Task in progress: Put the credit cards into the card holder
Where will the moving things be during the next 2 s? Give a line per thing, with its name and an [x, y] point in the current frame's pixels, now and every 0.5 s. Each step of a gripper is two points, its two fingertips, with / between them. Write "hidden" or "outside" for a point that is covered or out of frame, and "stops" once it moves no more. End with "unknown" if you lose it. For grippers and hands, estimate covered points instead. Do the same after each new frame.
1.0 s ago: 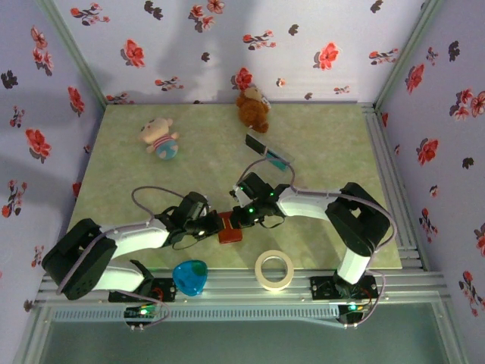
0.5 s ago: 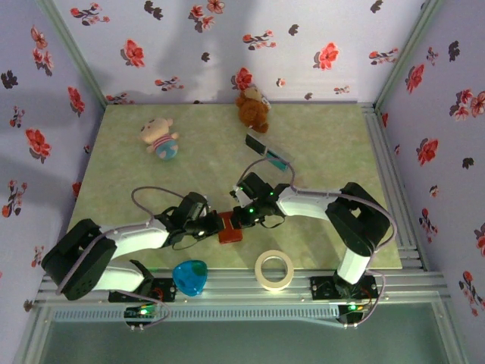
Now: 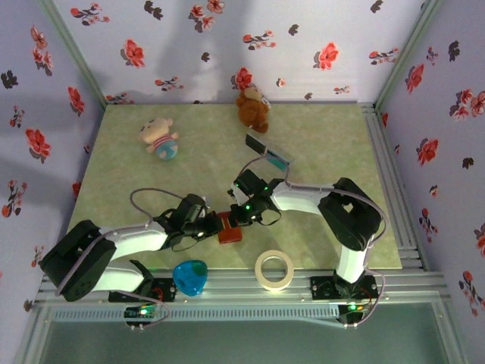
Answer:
robot's left gripper: [223, 226]/[224, 226] [213, 214]/[214, 213] [146, 181]/[176, 176] [128, 176]/[159, 176] [134, 175]/[160, 174]
robot's right gripper: [232, 227]/[232, 227] [229, 220]/[234, 219] [258, 165]/[284, 163] [339, 183]/[367, 192] [332, 174]/[358, 181]

